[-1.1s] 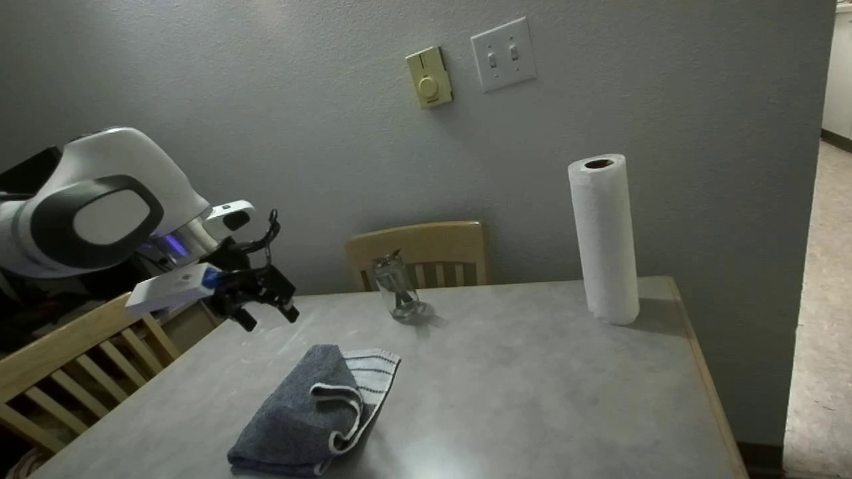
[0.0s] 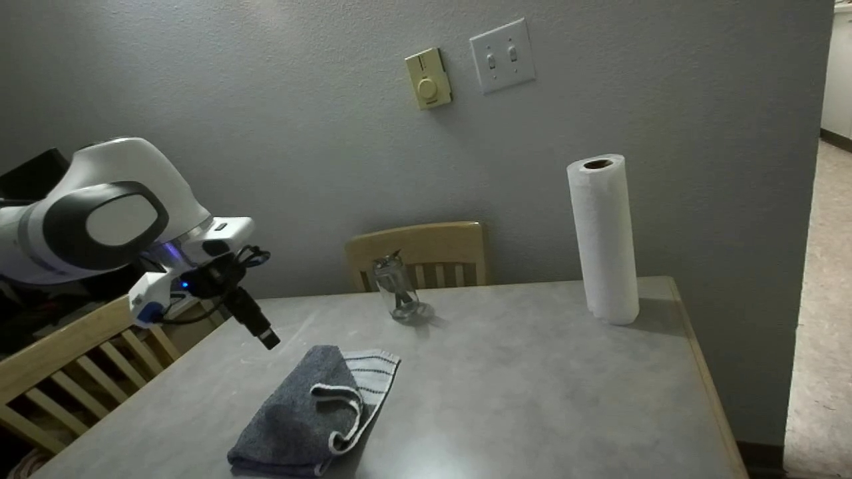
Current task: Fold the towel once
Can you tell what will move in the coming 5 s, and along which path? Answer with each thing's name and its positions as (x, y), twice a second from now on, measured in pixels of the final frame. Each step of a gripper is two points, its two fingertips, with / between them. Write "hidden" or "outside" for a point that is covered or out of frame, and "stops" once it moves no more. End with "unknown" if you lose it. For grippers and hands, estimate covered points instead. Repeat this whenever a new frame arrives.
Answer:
black robot gripper: (273, 347)/(276, 341) (263, 376)/(263, 345) (264, 387)/(265, 353) (272, 395)/(274, 364) (287, 407)/(288, 381) (293, 406)/(294, 395) (297, 410)/(298, 404) (311, 412)/(311, 406) (323, 402)/(324, 396) (328, 392)/(329, 386) (330, 383)/(331, 377)

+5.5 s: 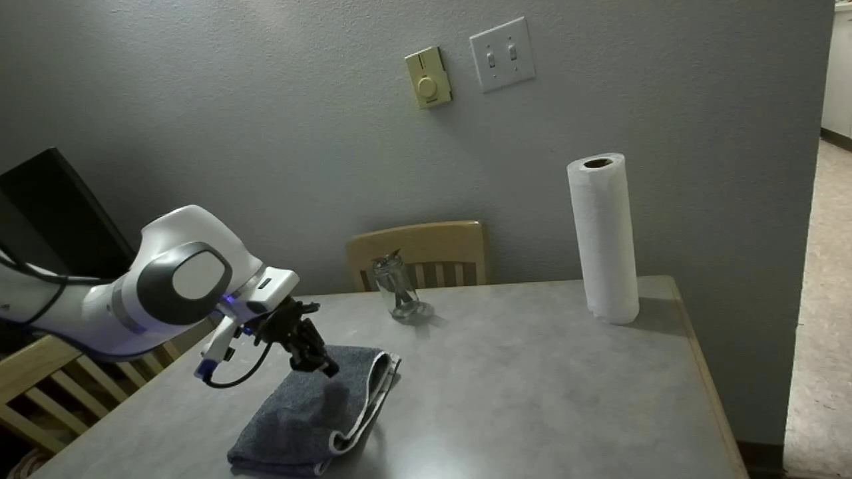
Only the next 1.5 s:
black robot gripper: (332, 375)/(333, 369) (308, 358)/(311, 350) (292, 350)/(298, 332) (282, 346)/(290, 319)

